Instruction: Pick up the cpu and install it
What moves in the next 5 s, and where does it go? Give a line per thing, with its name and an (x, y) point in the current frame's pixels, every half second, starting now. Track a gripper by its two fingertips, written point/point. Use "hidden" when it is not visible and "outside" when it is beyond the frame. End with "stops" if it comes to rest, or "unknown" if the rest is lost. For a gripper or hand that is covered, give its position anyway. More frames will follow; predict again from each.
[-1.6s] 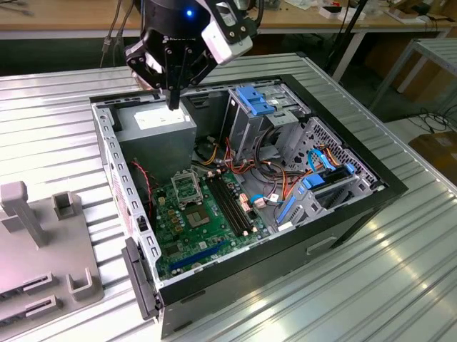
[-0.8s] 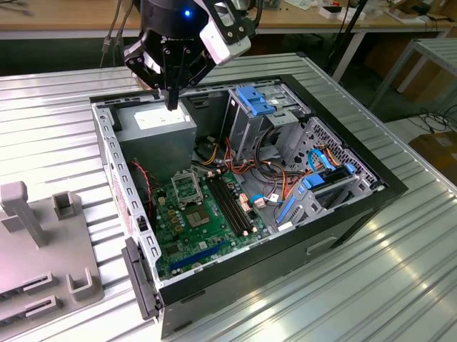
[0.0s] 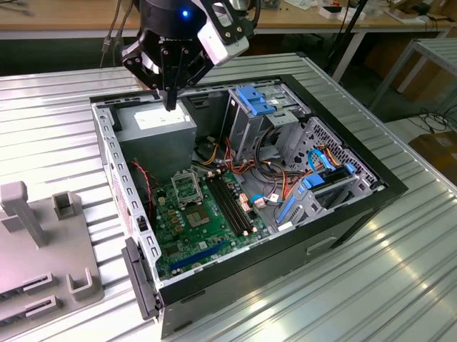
gripper: (170, 107)/(169, 107) (169, 107)/(168, 107) (167, 107)/(167, 107) (166, 108)/(166, 108) (165, 108)/(165, 108) (164, 108)/(164, 108) (163, 109)/(163, 109) (162, 109)/(162, 109) stops

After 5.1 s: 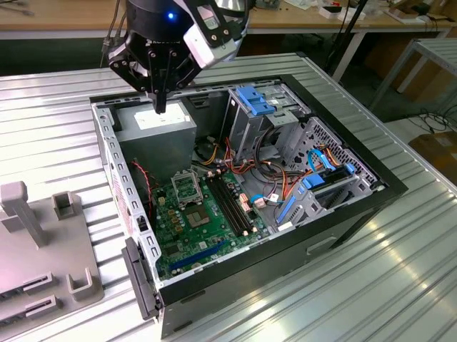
gripper: (159, 110)/(159, 110) (159, 110)/(158, 110) (157, 110)/(157, 110) (156, 110)/(156, 111) (155, 111)/(155, 111) (154, 111)/(154, 111) (153, 111)/(153, 111) (152, 112)/(152, 112) stops

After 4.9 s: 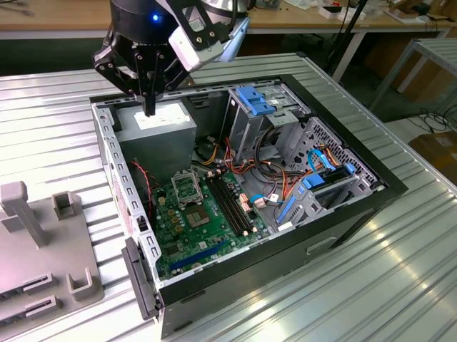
gripper: (149, 112)/(149, 112) (148, 113)/(148, 113) (147, 113)/(147, 113) (145, 113)/(145, 113) (142, 114)/(142, 114) (139, 114)/(139, 115) (137, 115)/(137, 115) (136, 115)/(135, 115) (134, 116)/(133, 116) (132, 116)/(131, 116) (130, 117)/(129, 117)

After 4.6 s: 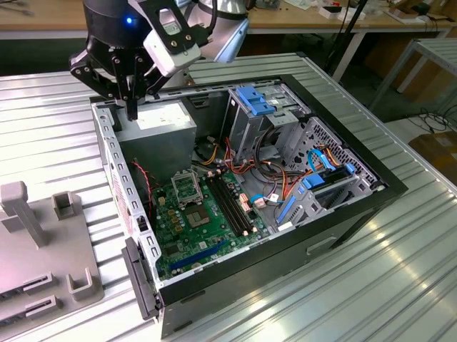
gripper: (131, 116)/(131, 117) (129, 117)/(129, 117) (127, 117)/(127, 117) (126, 118)/(125, 118) (124, 118)/(124, 118) (122, 119)/(122, 119) (121, 119)/(120, 119) (119, 119)/(119, 119) (117, 120)/(117, 120) (114, 121)/(114, 121) (112, 121)/(112, 121)

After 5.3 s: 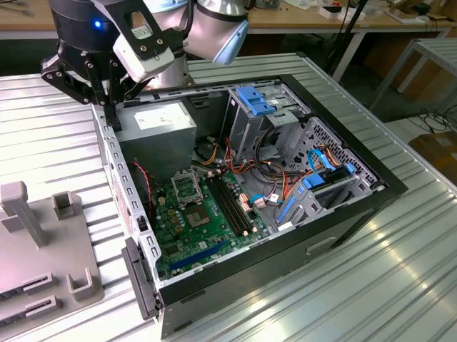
gripper: (111, 121)/(111, 121) (108, 122)/(108, 122) (106, 123)/(105, 123) (106, 123)/(105, 123) (105, 123)/(104, 123) (102, 123)/(101, 124) (100, 124)/(100, 124) (99, 124)/(99, 124) (98, 124)/(97, 124) stops

